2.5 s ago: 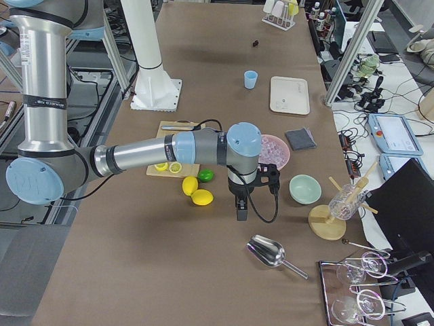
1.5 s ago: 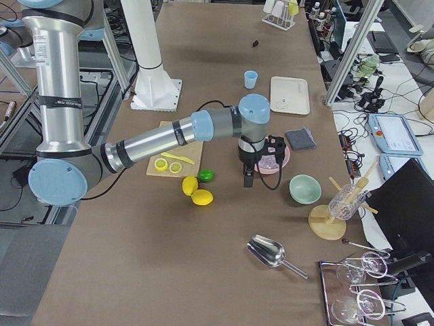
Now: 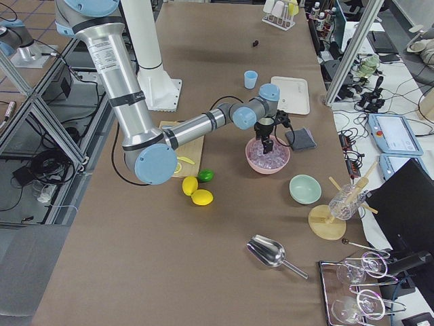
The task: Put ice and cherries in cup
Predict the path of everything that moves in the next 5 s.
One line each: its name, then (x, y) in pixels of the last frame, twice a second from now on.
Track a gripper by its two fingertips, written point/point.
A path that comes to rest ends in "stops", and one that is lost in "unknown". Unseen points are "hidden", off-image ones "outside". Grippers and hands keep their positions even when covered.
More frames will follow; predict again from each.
clear ice cube: (262, 154) (262, 154) (262, 154) (262, 154) (264, 151) (268, 138) (272, 110) (267, 90) (261, 70) (258, 69) (254, 71)
robot's right gripper: (258, 140)/(265, 153) (260, 146)/(265, 154) (259, 149)/(263, 156) (259, 150)/(262, 156) (260, 151)/(262, 154) (270, 136)/(272, 140) (272, 101)/(273, 104) (263, 77)/(263, 79) (261, 64)/(261, 66) (257, 65)/(257, 67) (253, 66)/(253, 69)

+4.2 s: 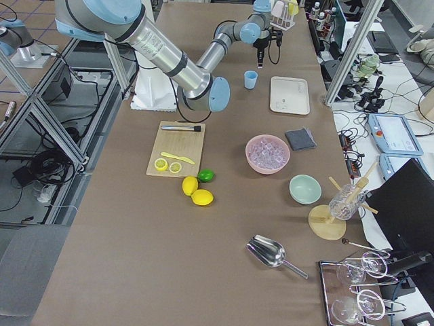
clear ice cube: (260, 67) (256, 70) (253, 72) hidden hidden hidden hidden hidden hidden hidden hidden
robot's right gripper: (260, 63)/(260, 66) (254, 65)/(254, 68) (252, 67)/(252, 70) (254, 66)/(255, 76) (262, 96)/(266, 109) (265, 134)/(273, 146) (266, 146)/(274, 157) (263, 146)/(271, 156) (261, 147)/(268, 157) (262, 150)/(267, 158) (263, 152)/(267, 157)

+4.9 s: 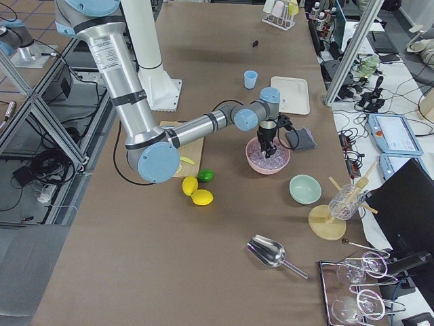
clear ice cube: (265, 155) (268, 149) (272, 138) (268, 111) (258, 81) (251, 61) hidden hidden hidden hidden hidden
robot's right gripper: (263, 152)/(267, 158) (267, 148)/(269, 151) (271, 139)/(273, 142) (268, 99)/(269, 102) (256, 64)/(256, 66) (250, 58)/(250, 61) (250, 59)/(250, 64) (252, 71)/(253, 81) (262, 111)/(268, 122) (266, 138)/(274, 149) (268, 147)/(276, 158)

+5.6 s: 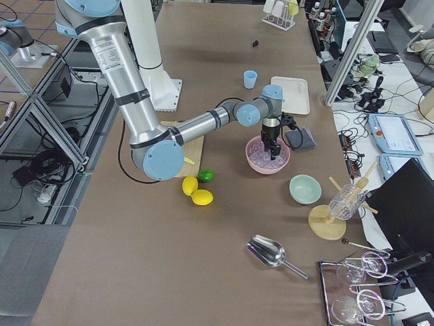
clear ice cube: (265, 158) (265, 158) (265, 158) (265, 158) (266, 143) (262, 107) (258, 71) (255, 70) (252, 70) (250, 70) hidden
robot's right gripper: (267, 151)/(273, 159) (265, 153)/(270, 160) (264, 154)/(268, 160) (263, 155)/(266, 159) (267, 143)/(269, 146) (264, 102)/(265, 105) (256, 69)/(257, 72) (254, 63)/(254, 65) (251, 65)/(251, 68) (250, 62)/(251, 70) (262, 74)/(264, 85)

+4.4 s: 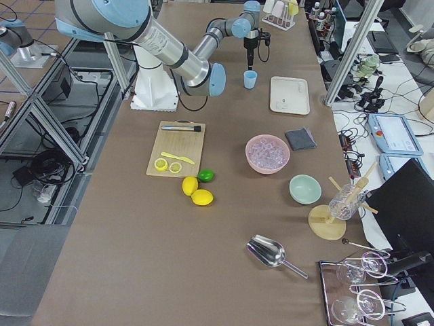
robot's left gripper: outside outside outside (262, 3)/(262, 9) (265, 13)/(264, 19) (263, 24)/(261, 30) (264, 28)/(262, 35) (262, 33)/(258, 40) (261, 36)/(257, 43) (261, 38)/(257, 44) (257, 40)/(253, 45)
robot's right gripper: (250, 62)/(250, 70) (258, 69)/(259, 80) (278, 97)/(282, 111) (284, 141)/(294, 159) (255, 169)/(265, 191) (224, 187)/(230, 210) (221, 193)/(226, 217) (224, 191)/(231, 214) (226, 189)/(233, 212) stops

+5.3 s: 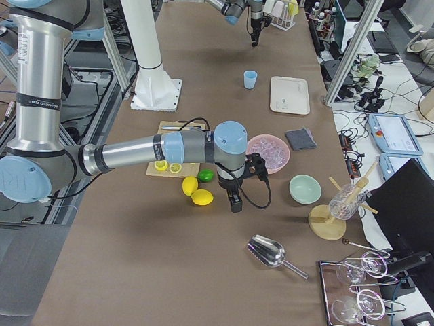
dark red cherries: (255, 43) (255, 43) (256, 48) (257, 55) (258, 63) (255, 69) (251, 74) stops
robot's left gripper: (256, 41)/(253, 45) (255, 43)/(254, 45) (262, 38)/(261, 39) (268, 39)/(268, 40) (260, 58)/(260, 59) (255, 65)/(256, 66) (252, 64)/(254, 67) (251, 53)/(254, 58) (261, 20)/(262, 25) outside/(254, 2) outside
robot's right gripper: (227, 187)/(235, 209) (227, 186)/(235, 208) (227, 186)/(235, 208) (227, 185)/(235, 207) (228, 184)/(236, 206) (227, 183)/(235, 205) (227, 183)/(235, 205) (227, 183)/(235, 205) (228, 182)/(237, 203) stops

